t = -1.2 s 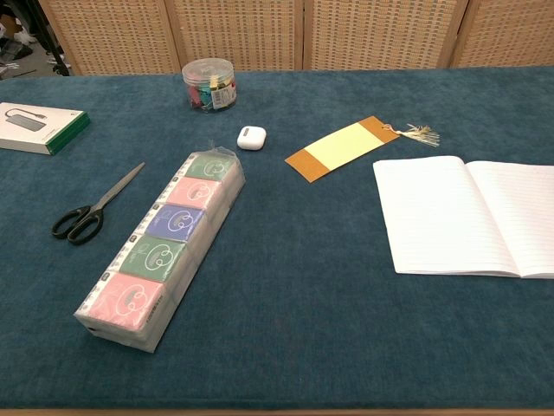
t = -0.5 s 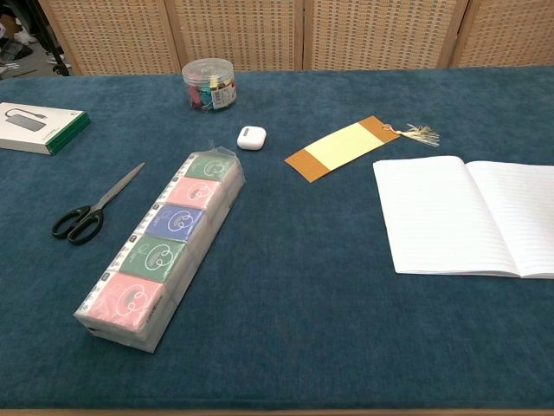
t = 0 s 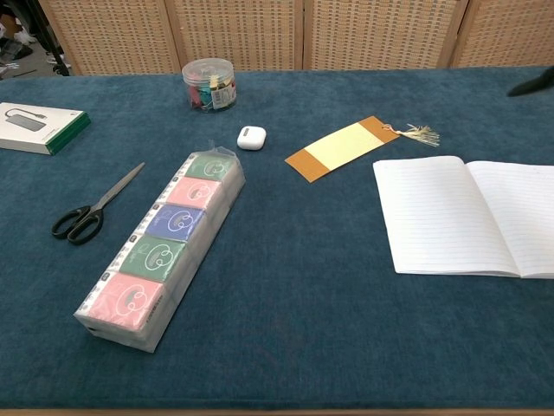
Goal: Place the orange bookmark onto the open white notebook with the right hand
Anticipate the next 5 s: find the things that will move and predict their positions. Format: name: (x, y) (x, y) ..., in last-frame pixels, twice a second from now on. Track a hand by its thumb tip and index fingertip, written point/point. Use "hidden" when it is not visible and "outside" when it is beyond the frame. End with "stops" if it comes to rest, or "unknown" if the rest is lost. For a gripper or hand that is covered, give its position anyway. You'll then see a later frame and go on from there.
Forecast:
orange bookmark with tassel: (342, 147) (342, 147) (342, 147) (342, 147) (345, 149) (357, 130) (446, 90) (540, 121) (547, 154) (543, 172) (552, 183)
right robot hand: (509, 94)/(552, 39) (396, 112)/(348, 57) (352, 152)/(309, 108) (357, 167)/(313, 130) (353, 168)/(325, 141) (361, 151)/(337, 123) (456, 118)/(418, 94) (550, 147)/(506, 130) (552, 179)/(506, 168) (552, 197)/(501, 190) (552, 210)/(513, 205)

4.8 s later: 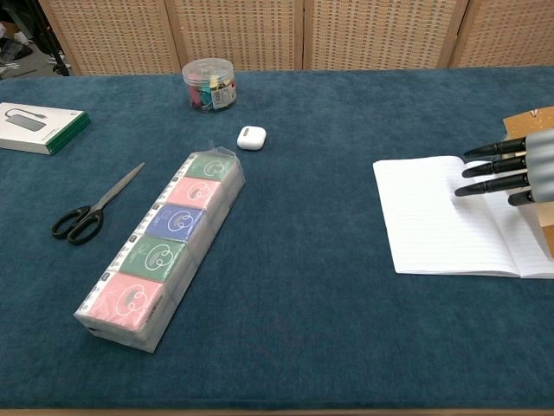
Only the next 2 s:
orange bookmark with tassel: (551, 179) (552, 187) (552, 189) (517, 215) (515, 215)
right robot hand: (552, 206)/(511, 201) (552, 215)/(517, 211) (552, 218)/(517, 213) (552, 223)/(485, 217) (552, 207)/(460, 191)

